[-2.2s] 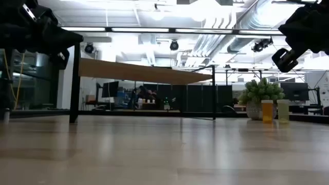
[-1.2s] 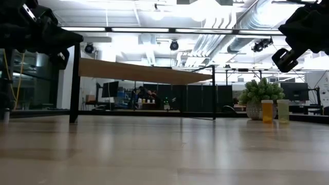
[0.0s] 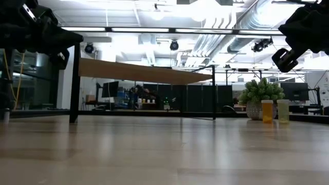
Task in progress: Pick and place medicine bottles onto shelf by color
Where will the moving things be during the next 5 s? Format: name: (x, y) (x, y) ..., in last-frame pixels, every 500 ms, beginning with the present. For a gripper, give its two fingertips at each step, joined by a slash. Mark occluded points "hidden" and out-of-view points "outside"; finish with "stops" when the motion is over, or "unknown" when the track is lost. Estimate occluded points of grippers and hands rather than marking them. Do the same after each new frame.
robot's left gripper: (81, 31)/(81, 31) (81, 31)/(81, 31) (81, 31)/(81, 31) (81, 31)/(81, 31) (81, 18)/(81, 18) outside outside outside outside outside outside

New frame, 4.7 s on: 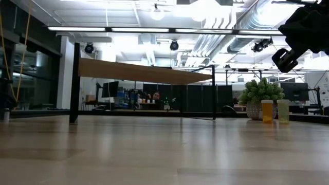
pink medicine bottle: hidden hidden hidden hidden hidden hidden hidden (100, 30) (102, 49) (89, 48) (89, 51)
robot's left gripper: outside outside outside outside outside outside outside (96, 23)/(98, 21) (99, 44)/(101, 42) (86, 50)/(88, 48) (85, 52)/(87, 51)

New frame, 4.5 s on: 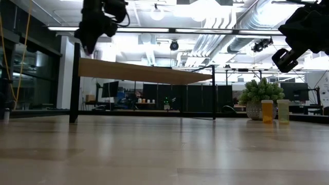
pink medicine bottle: (89, 48) (89, 51) (90, 54) (90, 57) stops
robot's left gripper: (86, 50)/(88, 48) (85, 52)/(87, 51) (86, 54)/(88, 52) (87, 54)/(89, 52) (89, 53)/(91, 50) (120, 26)/(125, 18) outside outside outside outside outside
robot's right gripper: (280, 32)/(280, 32) (280, 32)/(280, 32) (280, 32)/(280, 32) (280, 32)/(280, 32) (280, 32)/(280, 32) (280, 32)/(280, 32) (280, 32)/(280, 32) (259, 13)/(259, 13) (245, 6)/(245, 6) (244, 7)/(244, 7) (244, 23)/(245, 23)

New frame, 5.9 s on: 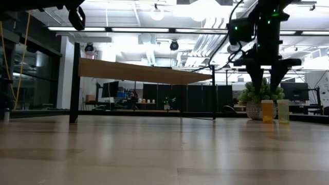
pink medicine bottle: hidden hidden hidden hidden (244, 85) (200, 51) (166, 29) (150, 26) (143, 16) (138, 11) (136, 9)
robot's left gripper: outside outside outside outside outside outside outside (118, 10)/outside (143, 12)/outside (147, 13)/outside (147, 9)/(147, 2)
robot's right gripper: (259, 93)/(272, 92) (262, 104)/(277, 104) (263, 105)/(275, 105) (266, 105)/(273, 105) (249, 67)/(254, 68) (203, 13)/(206, 17) (157, 23)/(160, 27) (151, 18)/(154, 23) (145, 7)/(147, 14) (142, 1)/(144, 9) outside/(142, 7)

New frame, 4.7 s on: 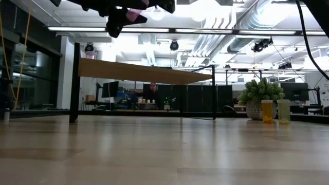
pink medicine bottle: (137, 10) (136, 9) (136, 9) (120, 6) (104, 3) (98, 2) (104, 7) (107, 7) (108, 4) (110, 2) (112, 2)
robot's left gripper: (147, 11)/outside (147, 9)/(147, 3) (147, 9)/(147, 3) (137, 13)/(137, 8) outside outside (115, 9)/(117, 4) (118, 4)/outside (120, 1)/outside outside outside
robot's right gripper: outside/(142, 7) outside/(142, 7) (140, 0)/(142, 8) (148, 5)/(152, 17) (153, 5)/(155, 17) outside/(140, 3) outside/(121, 7) outside/(117, 5) outside/(114, 4) outside outside

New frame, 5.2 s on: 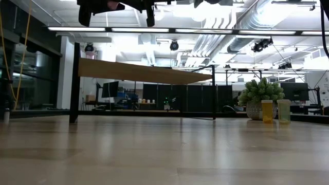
pink medicine bottle: (113, 2) (113, 1) (117, 7) (119, 16) (98, 33) (90, 47) (91, 51) (92, 55) stops
robot's left gripper: outside (124, 0)/outside (112, 3)/outside outside outside stops
robot's right gripper: outside outside outside/(116, 1) (116, 5)/(118, 11) (90, 27)/(93, 32) (84, 46)/(88, 49) (86, 48)/(90, 50) (85, 52)/(89, 55) (85, 52)/(91, 56) (84, 53)/(93, 59) (86, 54)/(95, 59)

